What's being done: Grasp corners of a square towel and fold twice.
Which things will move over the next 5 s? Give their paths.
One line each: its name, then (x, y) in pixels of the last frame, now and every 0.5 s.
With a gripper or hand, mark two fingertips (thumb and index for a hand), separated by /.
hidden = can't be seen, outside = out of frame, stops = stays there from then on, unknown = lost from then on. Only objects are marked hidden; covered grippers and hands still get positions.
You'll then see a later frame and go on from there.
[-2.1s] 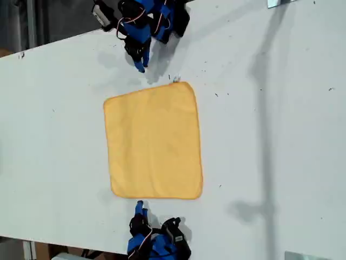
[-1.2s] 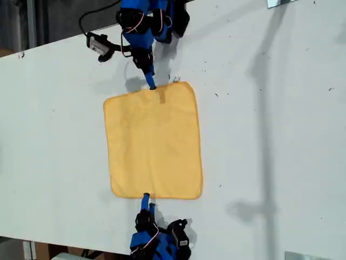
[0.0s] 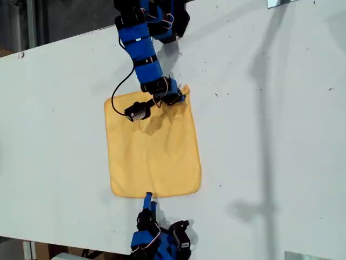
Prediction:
yellow square towel: (152, 143) (152, 143) (152, 143) (153, 143) (148, 141) (127, 145) (106, 149) (108, 149) (114, 147) stops
left gripper: (184, 99)/(182, 95) (183, 98)/(182, 95) (183, 98)/(182, 95) (183, 98)/(181, 95) (173, 97)/(172, 94) (128, 106)/(128, 103) (83, 115)/(84, 112) (90, 113)/(90, 111) (96, 110)/(97, 108) (109, 116)/(110, 113) (112, 118)/(113, 109)
right gripper: (150, 192)/(154, 201) (171, 184)/(175, 198) (192, 181)/(198, 197) (194, 183)/(197, 187) (175, 181)/(177, 184) (131, 191)/(132, 194) (87, 201)/(88, 205) (89, 199)/(90, 202) (107, 195)/(109, 198) (110, 197)/(111, 199) (117, 193)/(119, 197)
human hand on the left: outside outside outside outside outside outside (301, 20)/(300, 46) (318, 8)/(318, 37) (327, 21)/(329, 48) (329, 29)/(330, 52) (325, 34)/(335, 52)

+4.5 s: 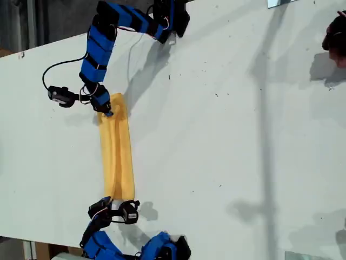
yellow square towel: (116, 147) (116, 147) (116, 147) (118, 148) (119, 150) (119, 152) (119, 153) (119, 148) (117, 134) (116, 119) (113, 127)
left gripper: (110, 116)/(111, 113) (112, 118)/(114, 109) (115, 119)/(116, 105) (114, 118)/(115, 104) (113, 117)/(114, 103) (112, 120)/(114, 103) (110, 121)/(113, 102) (111, 112)/(112, 94) (112, 93)/(111, 83) (110, 79)/(110, 69) (96, 103)/(95, 97)
right gripper: (110, 197)/(111, 199) (117, 193)/(120, 197) (125, 189)/(129, 195) (125, 192)/(129, 198) (123, 196)/(127, 203) (118, 198)/(123, 208) (120, 206)/(125, 214) (131, 211)/(137, 217) (136, 207)/(142, 213) stops
human hand on the left: (329, 30)/(330, 53) (325, 34)/(335, 52) (320, 38)/(339, 52) (321, 37)/(340, 49) (323, 34)/(340, 47) (318, 35)/(339, 48) (308, 32)/(333, 48) (297, 32)/(325, 50) outside outside outside

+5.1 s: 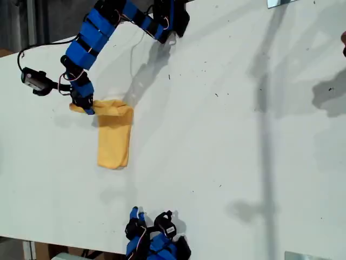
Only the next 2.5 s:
yellow square towel: (112, 131) (113, 138) stops
left gripper: (91, 114)/(89, 108) (101, 142)/(100, 137) (99, 150)/(98, 139) (98, 154)/(97, 137) (120, 116)/(119, 106) (142, 78)/(142, 75)
right gripper: (136, 207)/(142, 213) (136, 207)/(142, 213) (136, 207)/(142, 213) (136, 207)/(142, 213) (143, 202)/(147, 208) (150, 196)/(153, 204)

